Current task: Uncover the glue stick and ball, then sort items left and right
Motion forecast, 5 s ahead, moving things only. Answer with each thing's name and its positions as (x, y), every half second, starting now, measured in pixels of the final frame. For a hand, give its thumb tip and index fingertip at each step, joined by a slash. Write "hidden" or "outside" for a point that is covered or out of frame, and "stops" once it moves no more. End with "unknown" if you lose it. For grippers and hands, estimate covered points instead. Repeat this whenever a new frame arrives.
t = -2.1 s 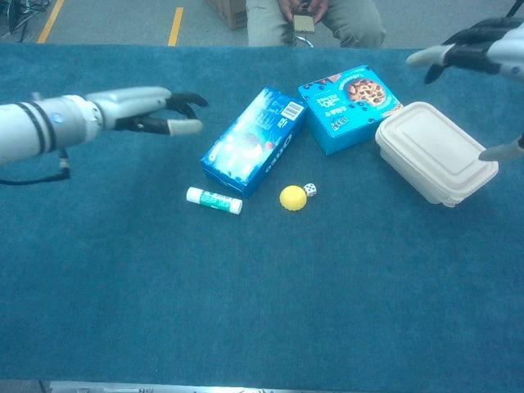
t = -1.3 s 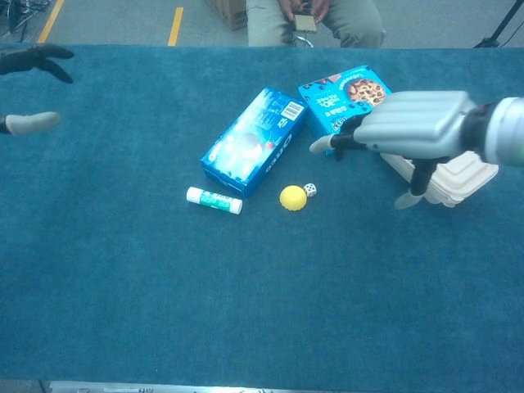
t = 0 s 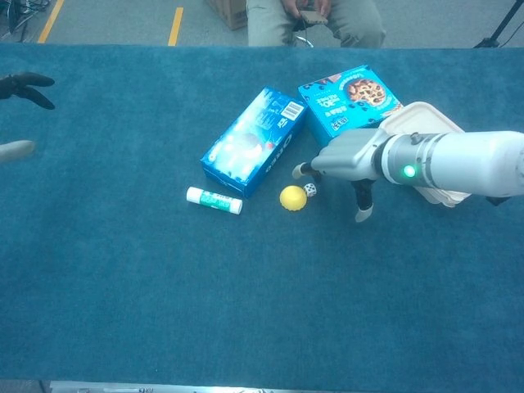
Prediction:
yellow ball: (293, 197) (278, 207) (261, 216) (248, 226) (248, 226) (247, 226) (241, 230) (228, 238) stops
white die: (309, 190) (297, 201) (295, 204) hidden (295, 204) (288, 205) hidden hidden (267, 204) stops
left robot hand: (33, 147)/(52, 107) (26, 148)/(47, 108) (16, 149)/(39, 109) (21, 149)/(45, 109) (36, 156)/(58, 115) (28, 155)/(52, 115) (14, 151)/(39, 111) (9, 154)/(36, 108) (18, 179)/(50, 111) (61, 201)/(107, 137) (128, 245)/(188, 191)
right robot hand: (358, 219)/(295, 175) (341, 233)/(275, 188) (310, 243)/(244, 199) (300, 245)/(232, 198) (352, 231)/(285, 185) (331, 245)/(263, 200) (290, 256)/(221, 211) (273, 250)/(204, 200) (319, 201)/(249, 145) (418, 119)/(359, 43) (459, 115)/(406, 37)

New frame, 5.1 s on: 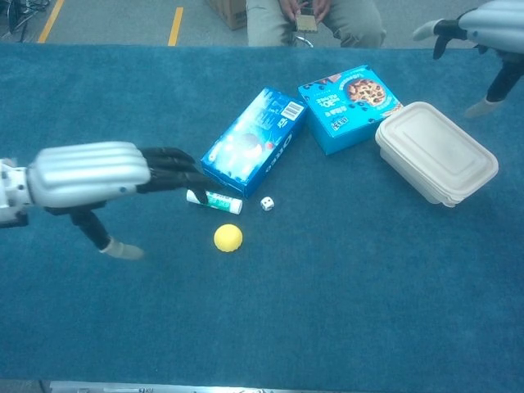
yellow ball: (228, 238) (228, 238) (228, 238) (228, 238) (215, 233) (172, 217) (136, 205) (129, 204) (129, 204) hidden hidden
left robot hand: (141, 254)/(205, 202) (202, 287)/(261, 223) (211, 285)/(260, 226) (209, 294)/(255, 237) (193, 288)/(238, 233) (153, 267)/(195, 214) (117, 241)/(150, 190) (118, 224)/(141, 177) (179, 246)/(208, 195) (221, 268)/(257, 214) (230, 258)/(258, 215)
right robot hand: (468, 114)/(415, 36) (478, 121)/(429, 45) (478, 125)/(430, 51) (481, 127)/(433, 53) (481, 127)/(434, 52) (477, 127)/(429, 50) (475, 125)/(428, 46) (479, 121)/(433, 43) (490, 119)/(445, 40) (499, 116)/(455, 38) (500, 118)/(457, 39)

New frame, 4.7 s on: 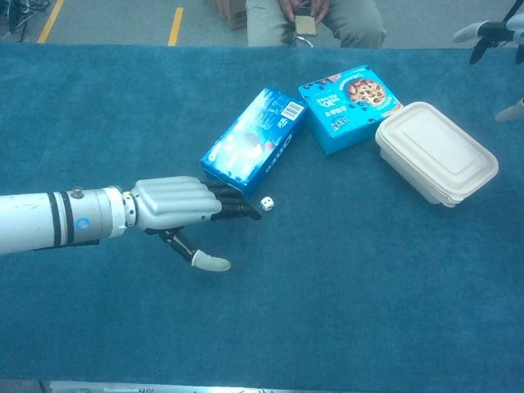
white and green glue stick: hidden (215, 201) (192, 195) (149, 189) (112, 187) (98, 188) hidden hidden hidden (97, 188) (97, 188)
left robot hand: (228, 265)/(260, 218) (232, 254)/(256, 213) (211, 242)/(232, 201) (170, 223)/(188, 185) (131, 206)/(147, 170) (116, 195)/(129, 157) (141, 229)/(172, 172) (181, 263)/(226, 195) (184, 258)/(223, 195) (138, 235)/(170, 174) (101, 224)/(132, 160)
right robot hand: (499, 117)/(456, 38) (500, 119)/(458, 39) (499, 118)/(456, 38) (492, 118)/(448, 38) (487, 117)/(443, 38) (484, 121)/(439, 40) (487, 120)/(440, 36) (485, 121)/(438, 33) (450, 147)/(393, 69) (386, 193)/(320, 135) (338, 227)/(272, 182)

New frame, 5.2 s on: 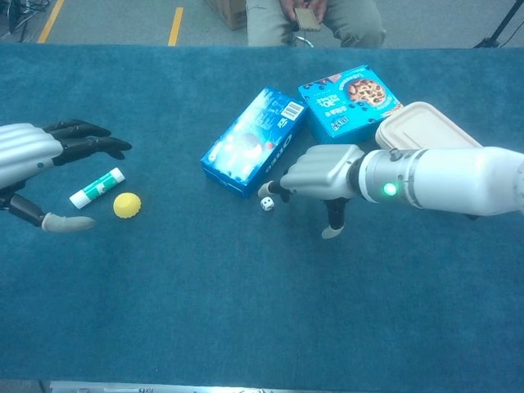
white die: (267, 204) (264, 204) (232, 203) (234, 205) (234, 205) (234, 205) (234, 205) hidden (223, 202) stops
blue Oreo box: (255, 142) (255, 142) (252, 141) (252, 137) (252, 130) (250, 124) stops
left robot hand: (92, 223)/(123, 158) (88, 223)/(120, 159) (79, 223)/(112, 157) (77, 225)/(111, 158) (77, 227)/(112, 160) (74, 226)/(107, 159) (73, 228)/(106, 161) (65, 227)/(99, 160) (69, 226)/(104, 160) (114, 242)/(159, 174) (172, 250)/(226, 184)
right robot hand: (324, 236)/(260, 195) (311, 239)/(249, 200) (273, 239)/(209, 200) (268, 230)/(204, 188) (275, 218)/(214, 176) (272, 218)/(212, 174) (283, 236)/(219, 196) (264, 240)/(201, 199) (278, 210)/(216, 161) (359, 150)/(301, 87) (449, 124)/(393, 51)

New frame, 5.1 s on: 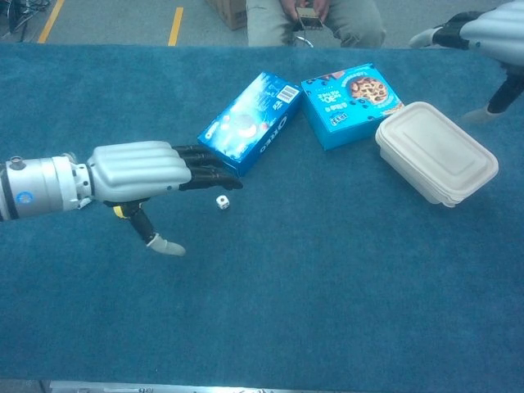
white die: (223, 202) (223, 202) (218, 202) (195, 198) (186, 194) (183, 195) (178, 196) (169, 197) (160, 200) stops
left robot hand: (183, 252)/(240, 186) (206, 242)/(249, 184) (200, 253)/(233, 199) (172, 245)/(187, 201) (156, 233)/(169, 191) (172, 235)/(192, 186) (172, 238)/(191, 190) (161, 241)/(176, 200) (129, 237)/(141, 195) (147, 241)/(161, 196) (154, 244)/(167, 203)
right robot hand: (467, 119)/(411, 43) (486, 123)/(440, 49) (489, 127)/(442, 55) (488, 126)/(442, 53) (489, 127)/(443, 51) (495, 128)/(450, 50) (500, 129)/(455, 52) (500, 130)/(456, 53) (493, 129)/(449, 52) (497, 130)/(454, 52) (503, 131)/(460, 52)

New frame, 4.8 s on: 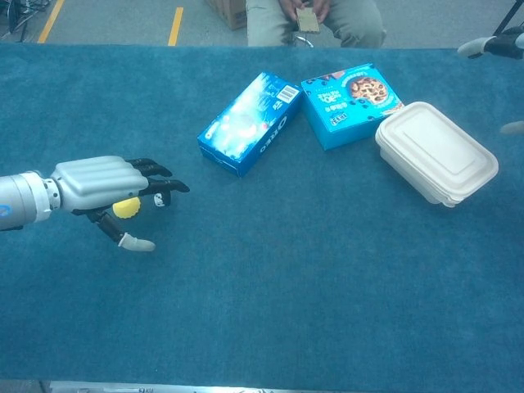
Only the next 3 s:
white die: (160, 200) (155, 199) (147, 197) stops
left robot hand: (153, 247)/(167, 204) (150, 237)/(161, 198) (133, 216)/(142, 178) (94, 179)/(106, 132) (46, 148)/(65, 84) outside outside

